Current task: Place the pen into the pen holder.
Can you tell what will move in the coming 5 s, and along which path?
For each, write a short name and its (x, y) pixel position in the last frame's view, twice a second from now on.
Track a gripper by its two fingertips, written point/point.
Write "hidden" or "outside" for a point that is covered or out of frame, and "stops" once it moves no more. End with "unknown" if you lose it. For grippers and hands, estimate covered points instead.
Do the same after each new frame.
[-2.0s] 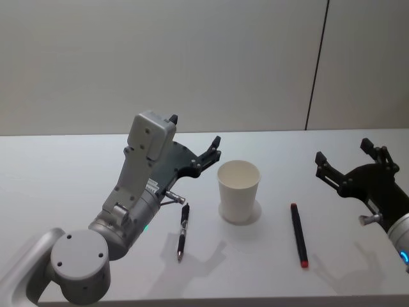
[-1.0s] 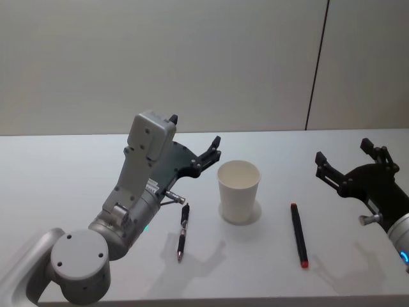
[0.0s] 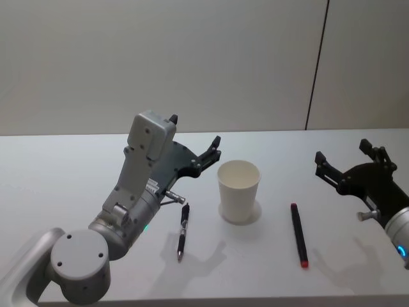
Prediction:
black marker with red ends: (299, 235) (299, 235) (299, 235) (299, 235) (299, 235) (299, 235) (299, 235) (299, 235) (296, 233) (294, 218) (293, 190)
robot's right gripper: (317, 156)/(360, 143) (313, 167)/(353, 158) (306, 185)/(345, 178) (297, 198)/(336, 192) (291, 205)/(330, 202) (284, 210)/(322, 207) (279, 216)/(314, 214) (286, 223)/(304, 221) (289, 223)/(296, 222) (287, 208)/(294, 208) (287, 184)/(294, 183)

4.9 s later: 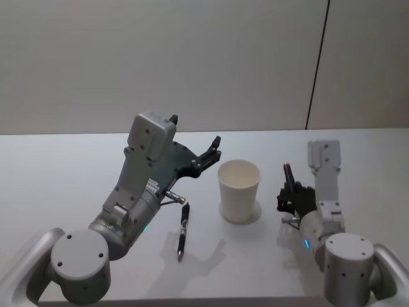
black marker with red ends: (293, 194) (291, 165) (279, 150) (266, 135) (254, 120) (242, 127) (233, 133) (231, 146) (239, 191) stops
robot's right gripper: (287, 187)/(294, 186) (285, 160)/(292, 159) (277, 135)/(285, 132) (261, 117)/(268, 114) (247, 118)/(254, 114) (236, 127)/(242, 123) (226, 132)/(233, 128) (222, 134)/(229, 130) (213, 139)/(234, 127) (209, 140)/(242, 122) (215, 125)/(249, 109)

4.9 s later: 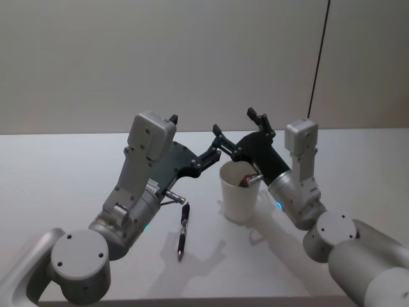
robot's left gripper: (174, 119)/(214, 140) (174, 119)/(214, 140) (174, 119)/(214, 140) (174, 119)/(214, 140) (174, 119)/(214, 140) (174, 119)/(214, 140) (172, 120)/(213, 141) (162, 134)/(201, 151) (158, 150)/(195, 163) (160, 166)/(196, 178) (163, 182)/(199, 193)
robot's right gripper: (214, 127)/(247, 111) (229, 116)/(264, 103) (258, 118)/(294, 110) (290, 133)/(329, 130) (313, 146)/(352, 145) (320, 150)/(360, 150) (322, 152)/(362, 151) stops

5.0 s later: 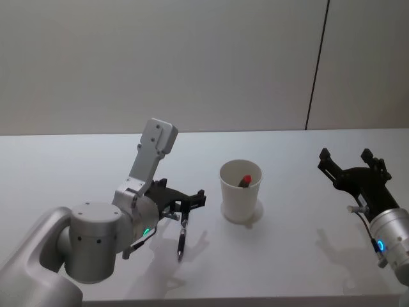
black and silver ballpoint pen: (183, 232) (183, 232) (183, 232) (183, 232) (183, 232) (183, 232) (182, 232) (182, 232) (175, 224) (164, 196) (159, 166)
robot's left gripper: (163, 182)/(199, 193) (166, 196)/(202, 207) (167, 208)/(202, 219) (165, 217)/(200, 228) (163, 222)/(197, 234) (163, 228)/(192, 238) (170, 236)/(182, 240) (173, 239)/(178, 241) (167, 232)/(172, 234) (154, 205)/(159, 207) (148, 175)/(154, 178)

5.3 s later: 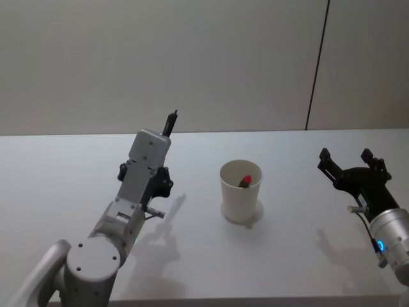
black and silver ballpoint pen: (161, 146) (186, 123) (217, 112) (237, 109) (243, 109) stops
robot's left gripper: (152, 158)/(158, 160) (173, 134)/(179, 138) (204, 124)/(210, 128) (221, 121)/(227, 126) (226, 121)/(232, 126) stops
robot's right gripper: (323, 152)/(363, 152) (323, 152)/(363, 152) (323, 152)/(363, 152) (323, 152)/(363, 152) (319, 152)/(359, 150) (305, 148)/(343, 142) (297, 135)/(331, 127) (288, 119)/(318, 114) (272, 102)/(301, 103) (259, 92)/(288, 97) (252, 88)/(283, 95)

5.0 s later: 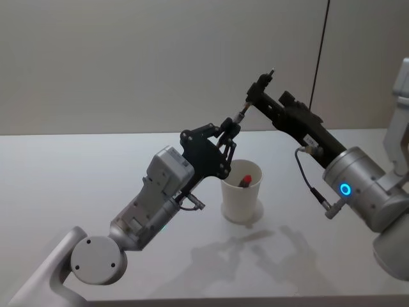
black and silver ballpoint pen: (245, 109) (245, 109) (245, 109) (246, 106) (248, 102) (255, 99) (275, 93) (279, 103) (284, 113) (272, 125) (262, 134)
robot's left gripper: (228, 121)/(234, 126) (228, 121)/(234, 126) (228, 121)/(234, 126) (227, 120)/(235, 127) (220, 111)/(245, 133) (214, 107)/(251, 139) stops
robot's right gripper: (252, 88)/(283, 95) (248, 84)/(271, 89) (253, 80)/(262, 82) (258, 76)/(262, 77) (260, 73)/(265, 74) (265, 69)/(270, 70) (284, 65)/(290, 66) (301, 77)/(308, 76) (293, 89)/(299, 88) (272, 105)/(278, 104) (257, 121)/(262, 119)

